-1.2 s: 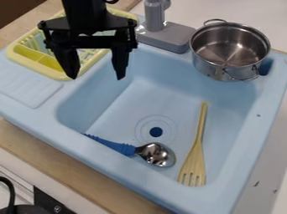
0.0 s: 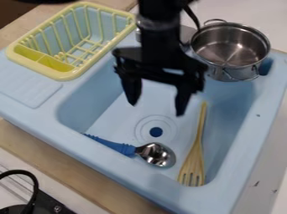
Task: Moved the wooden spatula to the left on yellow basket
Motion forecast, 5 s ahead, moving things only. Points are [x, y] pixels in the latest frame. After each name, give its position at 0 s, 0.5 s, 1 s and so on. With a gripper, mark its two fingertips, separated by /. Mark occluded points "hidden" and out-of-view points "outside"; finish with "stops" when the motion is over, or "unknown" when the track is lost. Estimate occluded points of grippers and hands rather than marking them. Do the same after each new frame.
wooden slotted spatula: [196, 151] [196, 151] [196, 151] [196, 151] [196, 151] [194, 150] [192, 150] [182, 147] [171, 144] [167, 141] [161, 135]
black robot gripper: [133, 105]/[179, 116] [149, 126]/[194, 140] [155, 135]/[198, 153] [156, 137]/[195, 158] [165, 130]/[202, 154] [167, 131]/[202, 156] [168, 132]/[202, 159] [160, 132]/[192, 157] [154, 136]/[183, 155] [155, 137]/[178, 150] [154, 132]/[171, 138]

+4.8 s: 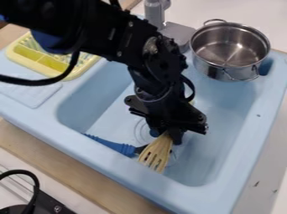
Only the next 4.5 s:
wooden slotted spatula: [165, 140] [154, 128] [136, 109] [111, 93] [79, 74] [63, 58] [57, 43] [52, 40] [48, 44] [43, 48]
black robot gripper: [159, 135]/[177, 144] [147, 127]/[161, 128] [130, 109]/[144, 110] [105, 94]/[118, 93] [73, 77]/[86, 75] [57, 62]/[69, 58] [51, 49]/[62, 44] [45, 46]/[59, 39] [39, 51]/[59, 41] [33, 55]/[59, 43]

